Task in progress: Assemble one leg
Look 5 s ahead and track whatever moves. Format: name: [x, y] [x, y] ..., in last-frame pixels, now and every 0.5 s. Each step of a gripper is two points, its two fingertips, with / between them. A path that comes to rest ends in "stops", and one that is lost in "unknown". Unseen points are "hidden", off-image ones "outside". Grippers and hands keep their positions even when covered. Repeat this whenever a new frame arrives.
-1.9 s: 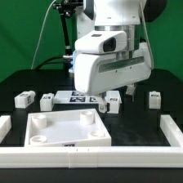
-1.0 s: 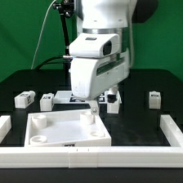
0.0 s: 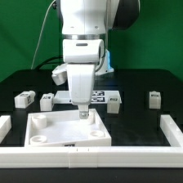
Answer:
white square tabletop: [66, 129] [66, 129] [65, 129] [65, 128] [65, 128] [65, 128] [64, 129] [62, 130] [72, 131] [90, 131] [112, 131]
gripper: [84, 117]/[86, 107] [80, 119]/[78, 108] [73, 121]/[70, 110] [70, 121]/[67, 110] [66, 117]/[64, 107] [67, 124]/[65, 112] [67, 124]/[65, 115] [66, 120]/[65, 119] [66, 120]/[65, 119] [88, 120]/[88, 119] [120, 120]/[120, 119]

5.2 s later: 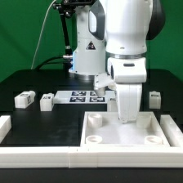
gripper: [123, 120]/[123, 119] [121, 120]/[120, 119] [121, 123]/[119, 117] [122, 127]/[118, 114] [126, 110]/[126, 100] [129, 101]/[132, 91] [123, 100]/[138, 93] [133, 95]/[157, 94] [140, 94]/[166, 95] [137, 92]/[162, 93] [140, 95]/[164, 93]

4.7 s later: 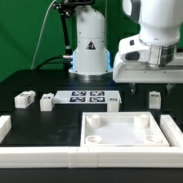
white tagged table leg: [155, 100] [154, 100] [154, 100] [153, 100] [153, 100] [153, 100] [151, 89] [150, 84] [152, 83] [152, 85] [147, 88]
gripper: [138, 94]/[163, 94] [140, 95]/[164, 95] [137, 96]/[160, 98] [140, 98]/[163, 100] [146, 99]/[158, 100] [147, 100]/[157, 100] [143, 88]/[154, 89] [146, 87]/[157, 87] [145, 83]/[156, 83] [150, 82]/[162, 81] [139, 86]/[151, 84]

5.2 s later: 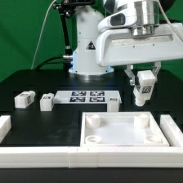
white tagged table leg: [144, 88] [143, 87] [145, 96] [146, 98] [150, 105] [155, 112] [157, 118] [157, 122] stops
gripper: [138, 84]/[150, 83] [136, 83]/[149, 82] [138, 92]/[152, 91] [138, 93]/[152, 92] [135, 98]/[149, 97] [148, 105]/[162, 104] [148, 112]/[162, 111] [149, 116]/[163, 115] [144, 116]/[167, 114] [140, 117]/[171, 114] [138, 110]/[169, 108]

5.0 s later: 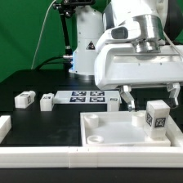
white square tabletop: [121, 130] [121, 130] [121, 130] [121, 130] [122, 130] [126, 129] [131, 129] stops
white tagged table leg: [156, 123] [156, 123] [156, 123] [156, 123] [158, 122] [159, 122] [162, 122] [162, 122] stops
gripper: [138, 110]/[169, 108] [140, 115]/[170, 111] [140, 112]/[170, 106] [144, 114]/[169, 108] [150, 113]/[163, 109] [150, 112]/[166, 111] [156, 110]/[171, 113] [153, 109]/[176, 114] [148, 111]/outside [147, 117]/[177, 109] [153, 116]/[170, 111]

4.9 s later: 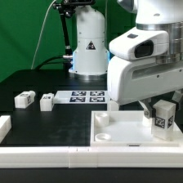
gripper: [153, 116]/[171, 111] [155, 115]/[169, 112] [155, 114]/[172, 114] [159, 113]/[174, 116] [149, 113]/outside [146, 118]/[180, 113] [147, 121]/[175, 111] [152, 119]/[169, 113] [155, 117]/[170, 115] [158, 115]/[173, 117] [153, 114]/[179, 119]

